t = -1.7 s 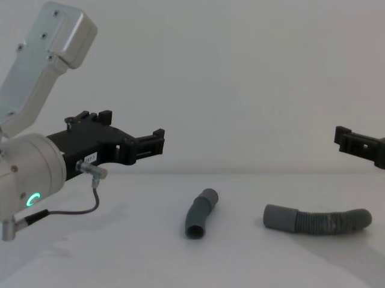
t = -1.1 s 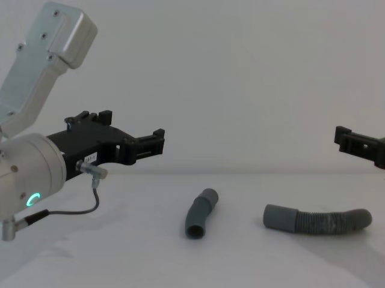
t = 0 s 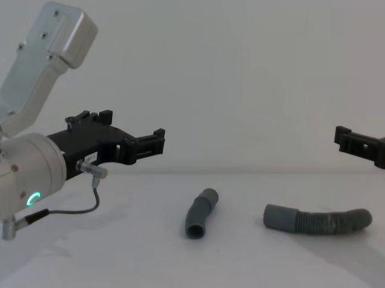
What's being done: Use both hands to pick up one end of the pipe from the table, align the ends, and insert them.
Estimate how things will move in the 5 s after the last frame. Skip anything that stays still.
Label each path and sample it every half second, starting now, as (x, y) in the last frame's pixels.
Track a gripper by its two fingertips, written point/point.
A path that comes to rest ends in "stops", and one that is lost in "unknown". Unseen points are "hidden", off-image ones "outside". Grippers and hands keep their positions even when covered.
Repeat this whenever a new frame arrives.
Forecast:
robot's left gripper: (112, 114)/(162, 135) (131, 112)/(177, 135) (159, 121)/(199, 141) (163, 132)/(206, 144) (167, 155)/(213, 166) (173, 165)/(219, 181) (165, 175)/(211, 192) (178, 190)/(224, 205) (183, 198)/(230, 212) (184, 201)/(232, 214) (184, 202)/(232, 215)
robot's right gripper: (338, 130)/outside (325, 126)/(376, 109) (310, 130)/(350, 97) (299, 147)/(320, 102) (297, 173)/(299, 124) (329, 194)/(319, 149) (354, 207)/(341, 166) (352, 206)/(340, 168) (342, 209)/(333, 171) (339, 212)/(330, 174) (326, 224)/(318, 188)

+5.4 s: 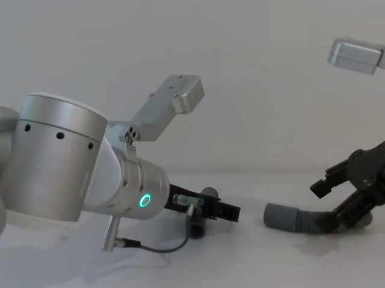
gray hose with white connector: (201, 211) (201, 211) (201, 211) (201, 211) (201, 211) (202, 210) (204, 206) (205, 199) (207, 191) (212, 168) (217, 155)
gray hose with wide socket: (318, 221) (318, 221) (318, 221) (318, 221) (323, 220) (323, 220) (323, 217) (323, 211) (324, 205) (334, 176) (353, 151)
robot's left gripper: (184, 202)/(232, 215) (184, 202)/(232, 215) (184, 202)/(232, 215) (184, 202)/(232, 215) (184, 202)/(232, 215) (190, 204)/(227, 214) (199, 206)/(216, 211) (200, 206)/(216, 210) (202, 186)/(217, 192) (209, 158)/(223, 168) (219, 143)/(229, 158)
robot's right gripper: (317, 226)/(311, 191) (320, 234)/(315, 200) (320, 237)/(315, 204) (316, 231)/(314, 211) (317, 222)/(317, 216) (318, 221)/(317, 217) (318, 221)/(317, 217) (318, 221)/(317, 217) (317, 205)/(317, 200) (328, 177)/(328, 171) (348, 151)/(348, 144)

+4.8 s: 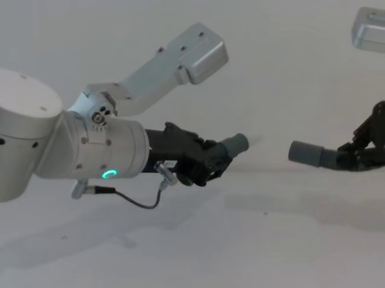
gray hose with white connector: (215, 158) (218, 151) (220, 158) (209, 173) (215, 170) (221, 166) (226, 164) (231, 162) (236, 160) stops
gray hose with wide socket: (345, 160) (366, 139) (383, 143) hidden hidden (384, 179) (384, 177) (383, 175) (383, 173) (383, 176) (382, 179)
robot's left gripper: (215, 148)/(227, 161) (225, 142)/(232, 160) (230, 149)/(229, 170) (226, 165)/(219, 188) (224, 171)/(215, 193) (239, 157)/(233, 180) (249, 152)/(243, 176) (252, 151)/(246, 175) stops
robot's right gripper: (339, 161)/(339, 154) (364, 140)/(362, 132) outside/(384, 135) outside outside outside outside/(384, 153) outside outside outside outside

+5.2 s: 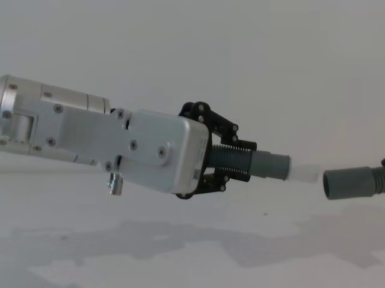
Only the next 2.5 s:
gray hose with wide socket: (382, 180) (379, 173) (377, 168) (375, 167) (370, 165) (366, 164)
robot's right gripper: outside outside/(381, 163) (384, 167)/(378, 158) (381, 166)/(374, 158) (377, 164)/(371, 156) (373, 162)/(367, 154)

